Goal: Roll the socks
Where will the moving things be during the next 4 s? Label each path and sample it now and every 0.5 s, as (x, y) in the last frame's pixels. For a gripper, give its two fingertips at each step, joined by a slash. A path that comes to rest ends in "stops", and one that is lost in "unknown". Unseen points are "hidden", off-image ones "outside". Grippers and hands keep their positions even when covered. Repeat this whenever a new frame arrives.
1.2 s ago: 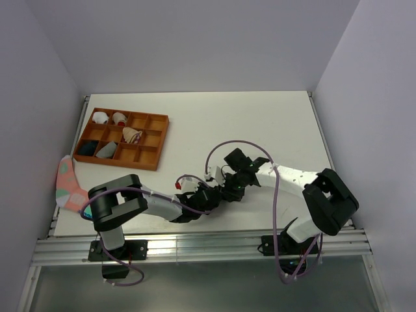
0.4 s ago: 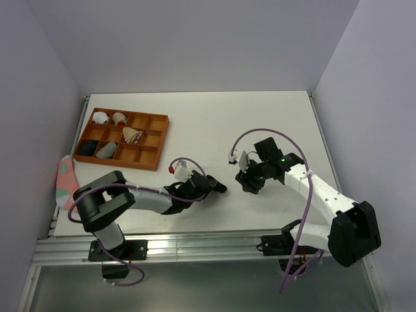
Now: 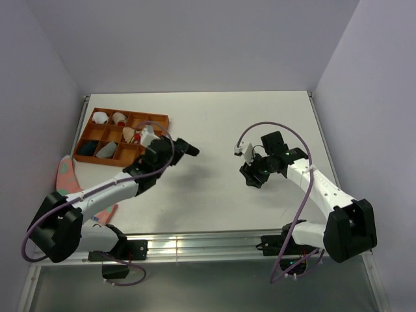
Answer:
black rolled sock: (188, 148) (161, 137) (154, 136) (152, 137) (152, 137) (152, 137) (152, 137) hidden (152, 137)
robot's left gripper: (184, 147)/(186, 145) (150, 133)/(152, 130) (150, 134)/(152, 131) (148, 137)/(150, 135) (150, 137)/(152, 135) (149, 139)/(155, 133) (147, 132)/(154, 125) (171, 130)/(180, 126) (202, 147)/(212, 146)
robot's right gripper: (247, 184)/(252, 174) (247, 183)/(251, 174) (246, 183)/(251, 174) (246, 183)/(250, 175) (246, 183)/(250, 175) (246, 185)/(251, 176) (246, 184)/(251, 175) (243, 180)/(254, 164) (245, 165)/(260, 150)

